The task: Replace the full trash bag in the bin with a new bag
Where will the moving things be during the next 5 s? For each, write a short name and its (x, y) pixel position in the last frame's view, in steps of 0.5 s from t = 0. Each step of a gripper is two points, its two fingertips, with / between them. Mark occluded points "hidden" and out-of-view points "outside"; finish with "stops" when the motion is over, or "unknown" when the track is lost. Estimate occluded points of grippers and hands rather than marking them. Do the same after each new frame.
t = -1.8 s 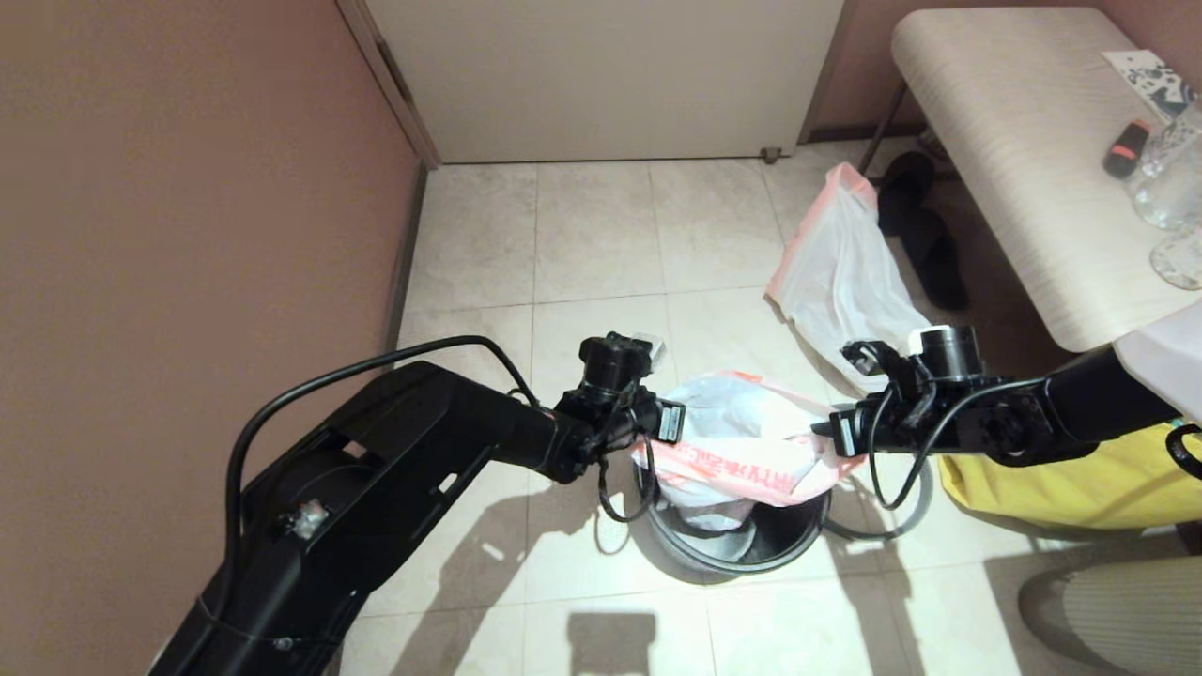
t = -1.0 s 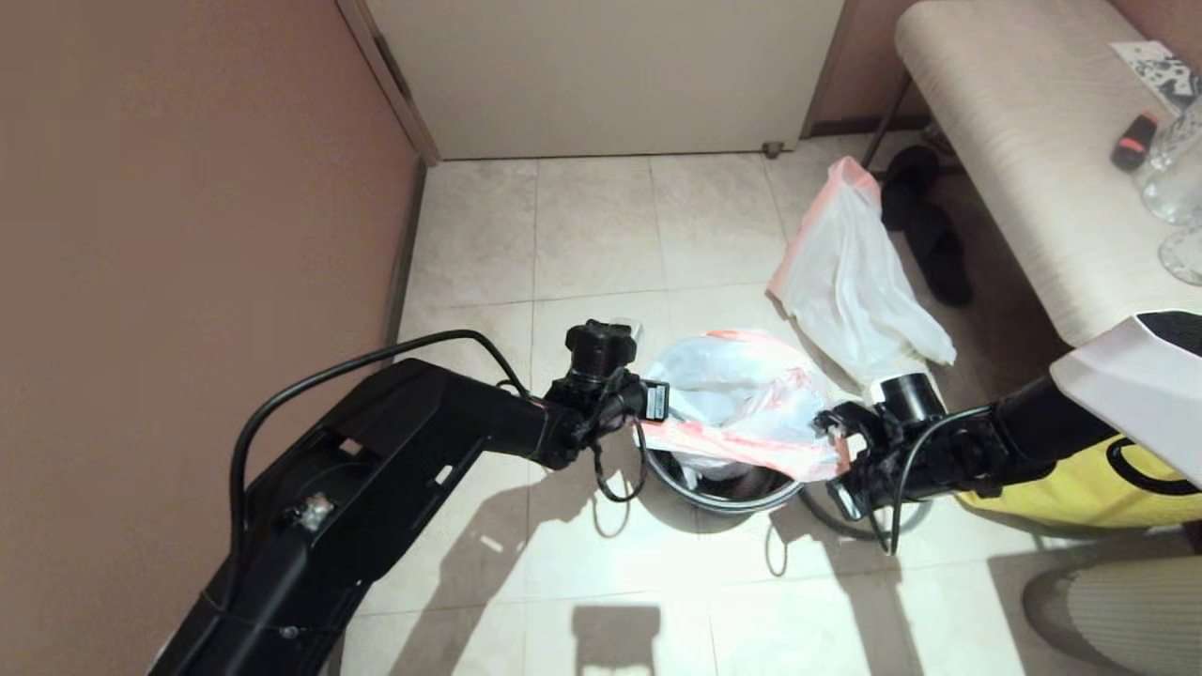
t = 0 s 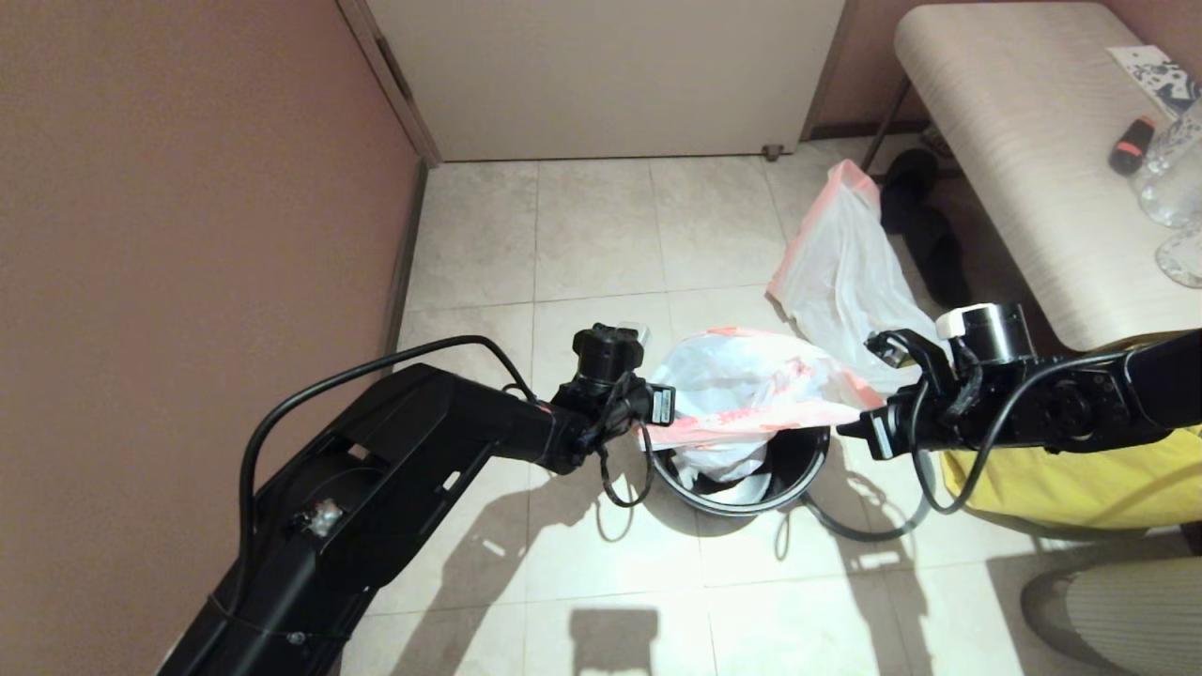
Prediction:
white trash bag with pink rim: (757, 404) (753, 405) (751, 406) (755, 409) (753, 408) (744, 403) (732, 406) stops
robot's right gripper: (842, 430)/(843, 430) (843, 405)/(844, 405) (797, 437)/(798, 437) (835, 411)/(837, 411) (849, 413)/(850, 413) (831, 442)/(832, 441) (808, 466)/(809, 466) (796, 491)/(797, 491) (857, 464)/(858, 464) (810, 426)/(811, 426) (780, 420)/(781, 421)

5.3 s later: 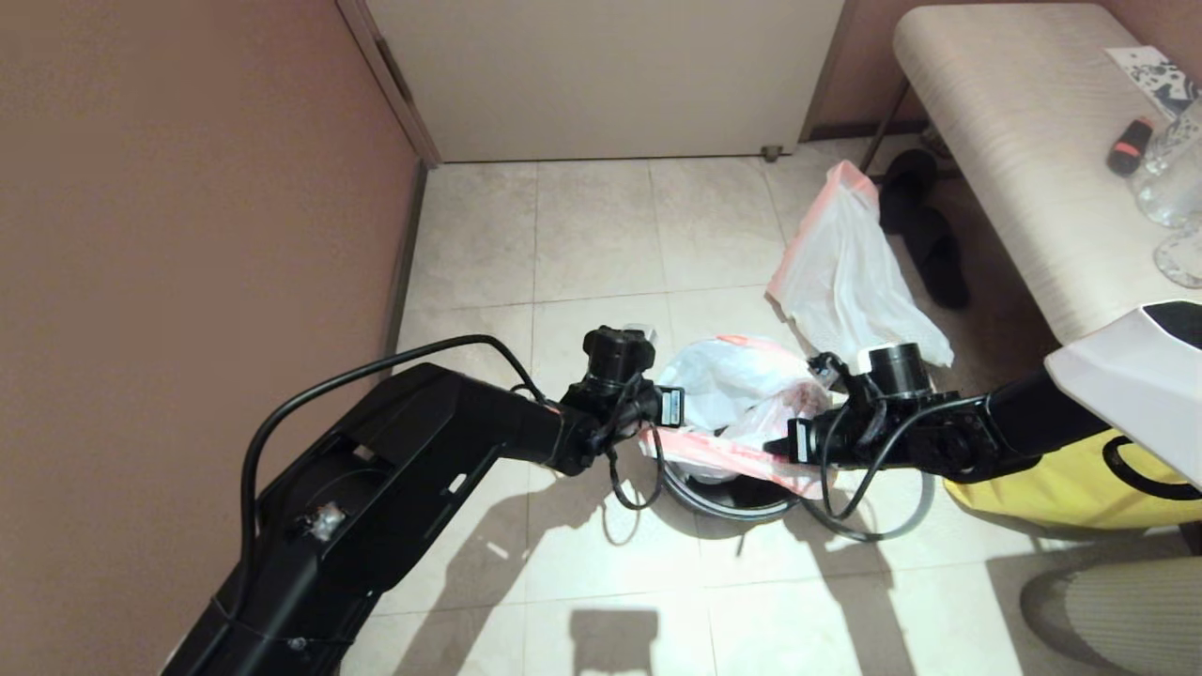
white trash bag with pink rim: (738, 413) (736, 408) (734, 404) (733, 404) (731, 397) (735, 382) (729, 377) (723, 374) (723, 371) stops
round gray trash bin: (732, 438) (732, 433) (731, 428) (728, 425) (725, 420) (722, 411) (716, 405) (711, 400) (710, 397) stops
robot's left gripper: (663, 391)/(670, 392) (661, 384)/(668, 385) (661, 383)/(668, 384) (659, 381)/(666, 382) (657, 378)/(665, 378) (651, 369)/(658, 370) (644, 367)/(651, 367) (643, 366)/(650, 366) (642, 363)/(649, 363) (644, 355)/(651, 355) (643, 351)/(650, 350)
robot's right gripper: (765, 447)/(766, 447) (755, 472)/(756, 472) (767, 489)/(768, 489) (786, 473)/(787, 473) (753, 490)/(780, 474) (777, 457)/(810, 416) (743, 448)/(778, 392) (722, 452)/(755, 390) (727, 443)/(761, 382) (726, 428)/(749, 385) (735, 408)/(736, 406)

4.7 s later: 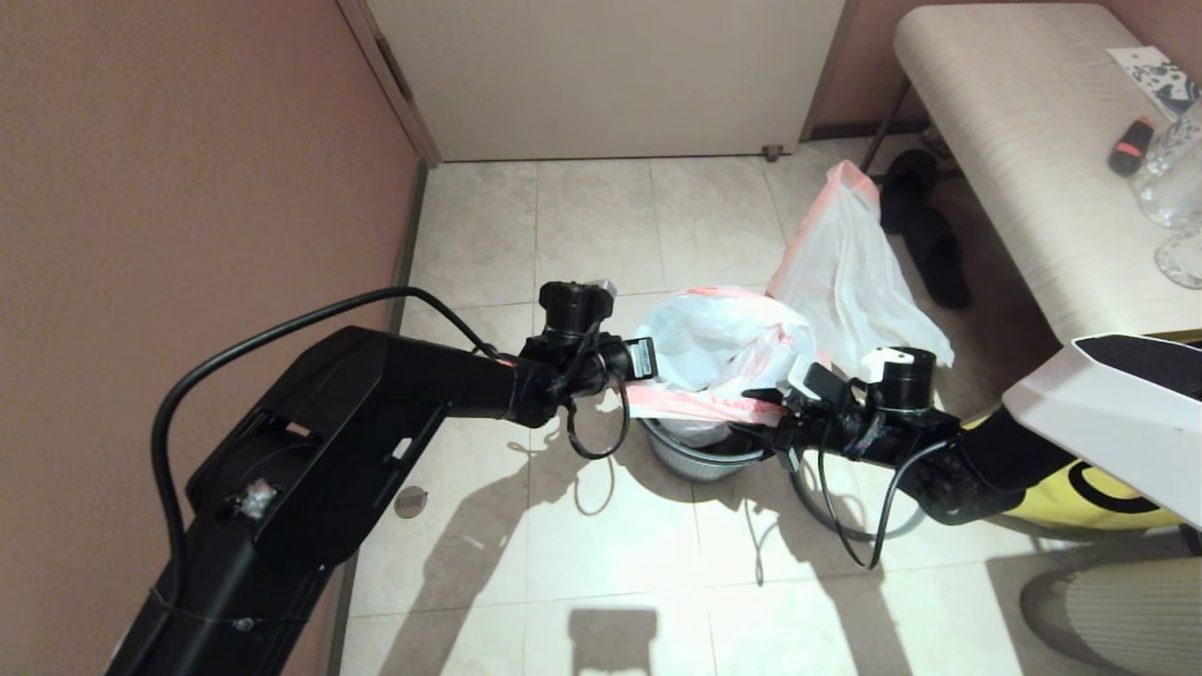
robot's right gripper: (728, 420)/(743, 394) (737, 418)/(737, 417) (740, 447)/(741, 445) (744, 493)/(745, 491) (750, 486)/(750, 485) (744, 408)/(745, 407) (774, 444)/(785, 425) (748, 471)/(773, 417) (727, 470)/(760, 407) (731, 477)/(765, 411) (733, 459)/(758, 413)

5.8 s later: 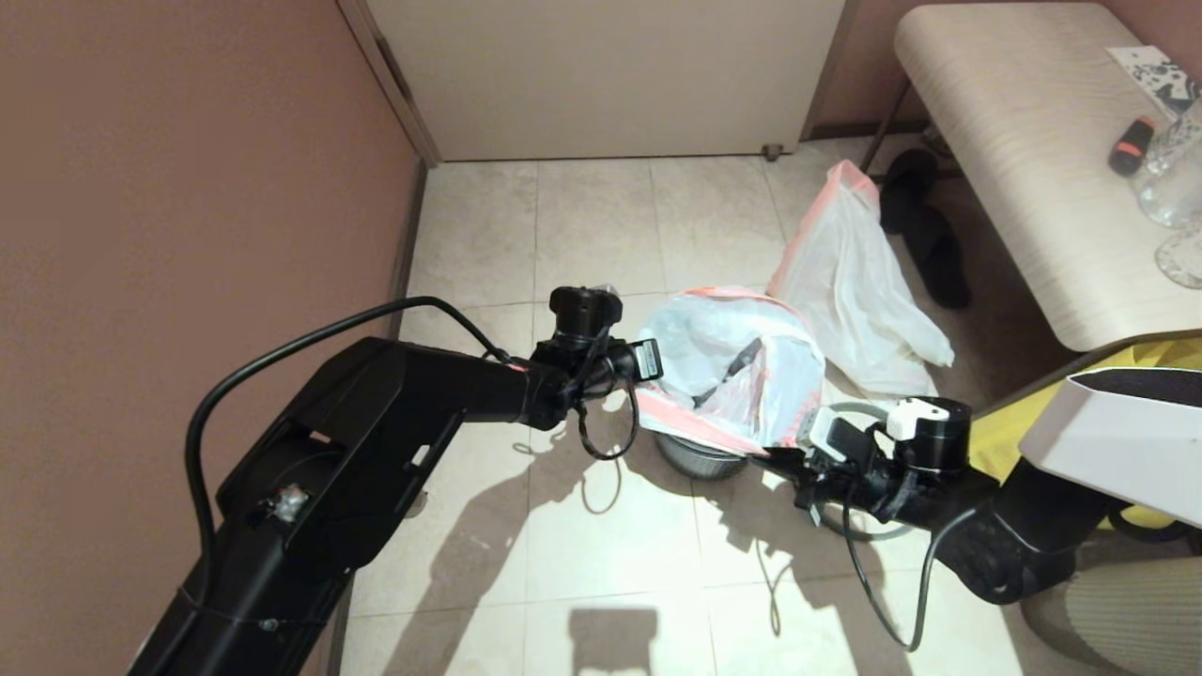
white trash bag with pink rim: (727, 372) (729, 381) (727, 374) (725, 366) (706, 384) (675, 411) (672, 415) (666, 421) stops
round gray trash bin: (717, 389) (719, 389) (720, 383) (721, 377) (702, 393) (669, 415) (665, 418) stops
robot's left gripper: (645, 355)/(652, 354) (644, 355)/(651, 354) (641, 346)/(648, 345) (641, 345)/(649, 343) (636, 375)/(643, 373) (592, 424)/(599, 421) (574, 416)/(615, 403) (561, 394)/(624, 380) (567, 375)/(634, 363) (596, 363)/(644, 357) (618, 367)/(619, 367)
robot's right gripper: (749, 454)/(749, 452) (759, 484)/(759, 483) (757, 494)/(757, 493) (769, 476)/(769, 475) (754, 484)/(755, 483) (743, 482)/(752, 473) (744, 465)/(778, 432) (762, 399)/(784, 384) (762, 334)/(764, 334) (782, 297)/(784, 297) (786, 289)/(788, 288)

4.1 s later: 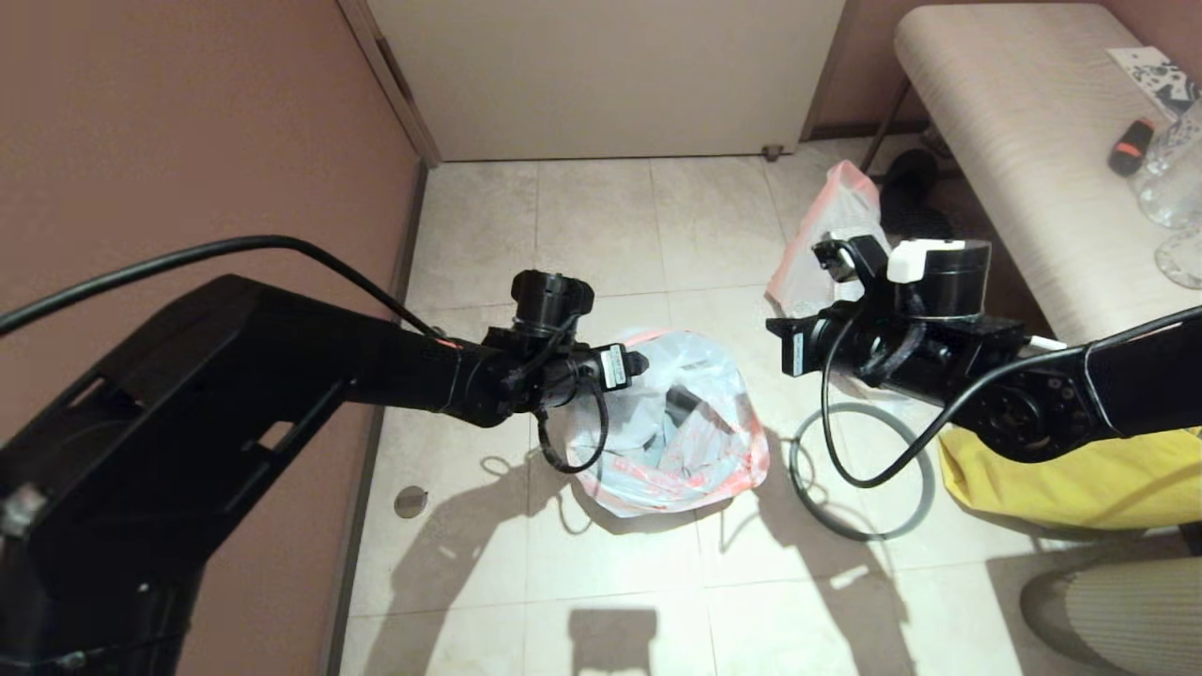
robot's left gripper: (576, 373)/(642, 362) (605, 359)/(642, 354) (614, 369)/(616, 369) (610, 355)/(611, 355) (602, 343)/(603, 342) (597, 339)/(599, 339) (596, 340)/(597, 340) (592, 350)/(592, 350) (590, 341)/(591, 341) (583, 341)/(584, 340) (585, 363)/(586, 362)
robot's right gripper: (769, 322)/(770, 321) (785, 293)/(787, 293) (786, 289)/(788, 288) (789, 284)/(791, 284) (783, 293)/(785, 293) (756, 366)/(758, 365) (749, 423)/(750, 423) (740, 422)/(741, 422) (740, 436)/(741, 436) stops

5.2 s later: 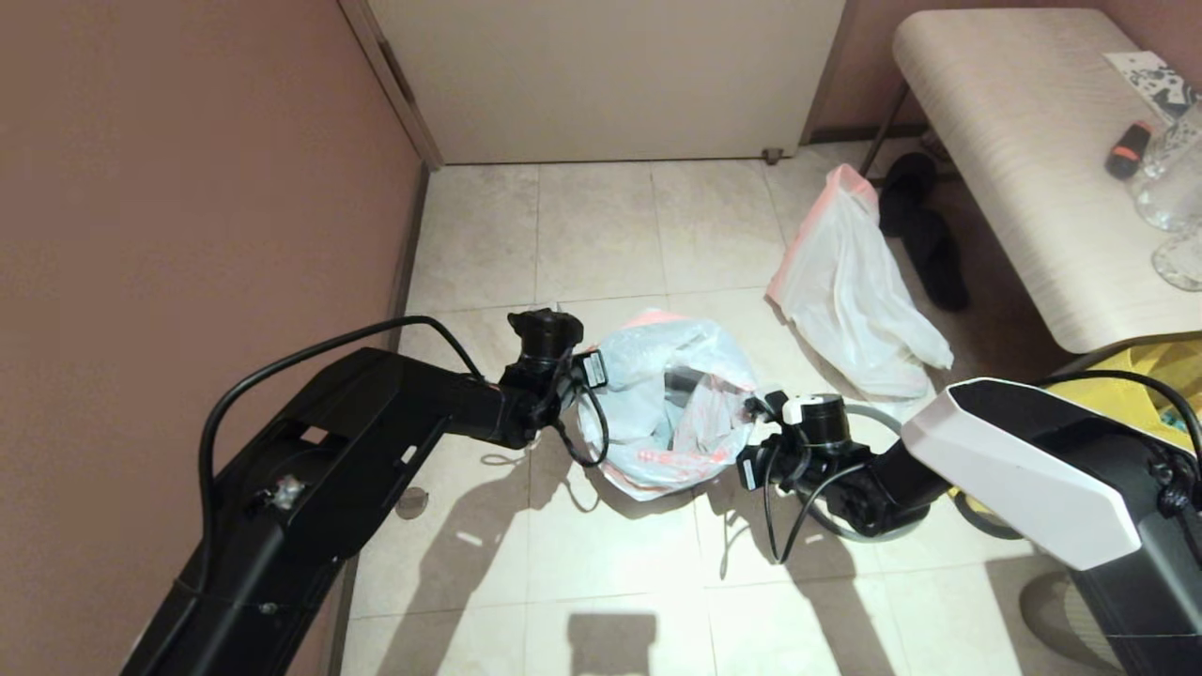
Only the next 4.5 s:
white trash bag with pink rim: (665, 404) (679, 383) (693, 363) (693, 359) (690, 359) (688, 358) (687, 357) (690, 356) (692, 352) (696, 361)
round gray trash bin: (665, 407) (677, 391) (689, 374) stops
robot's left gripper: (587, 372)/(588, 372) (582, 380)/(583, 379) (592, 362)/(593, 362) (601, 347)/(602, 347) (602, 339)/(603, 339) (604, 332)/(605, 331) (603, 330)/(604, 329) (604, 336)/(605, 335) (595, 346)/(596, 346) (591, 350)/(592, 350)
robot's right gripper: (737, 448)/(738, 448) (742, 446)/(743, 446) (737, 424)/(738, 423) (719, 422)/(720, 422) (691, 426)/(692, 425) (678, 424)/(679, 424) (675, 446)/(677, 445) (680, 456)/(681, 455) (698, 396)/(699, 396) (699, 394)/(700, 394)

